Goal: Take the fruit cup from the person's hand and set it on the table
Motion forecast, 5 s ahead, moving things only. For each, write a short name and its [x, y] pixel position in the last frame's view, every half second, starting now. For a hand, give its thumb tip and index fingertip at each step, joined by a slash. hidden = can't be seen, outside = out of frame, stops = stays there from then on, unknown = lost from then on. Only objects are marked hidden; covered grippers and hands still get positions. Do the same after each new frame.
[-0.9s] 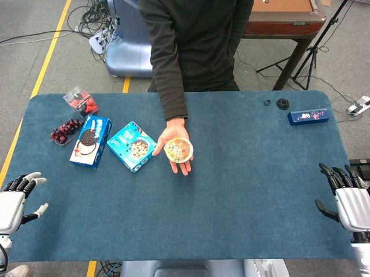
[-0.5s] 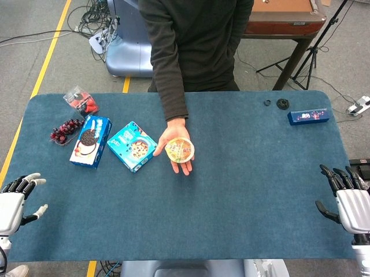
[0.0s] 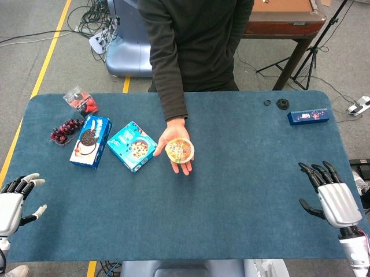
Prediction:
orange fruit cup: [180, 151] [177, 153] [178, 152] [179, 152] [178, 152] [178, 151] [184, 149] [223, 150] [234, 152] stops
left robot hand: [46, 206]/[44, 181] [44, 207]/[43, 183] [43, 208]/[42, 183] [40, 209]/[38, 184] [36, 211]/[34, 186] [34, 212]/[31, 187] [33, 211]/[30, 186] [39, 210]/[37, 185] stops
right robot hand: [300, 200]/[299, 163] [260, 188]/[247, 153] [223, 176]/[205, 144] [196, 169]/[176, 139] [183, 166]/[165, 139] [179, 165]/[165, 141] [185, 162]/[170, 138] [223, 163]/[210, 139] [234, 166]/[223, 142] [233, 169]/[221, 142] [244, 167]/[233, 133]

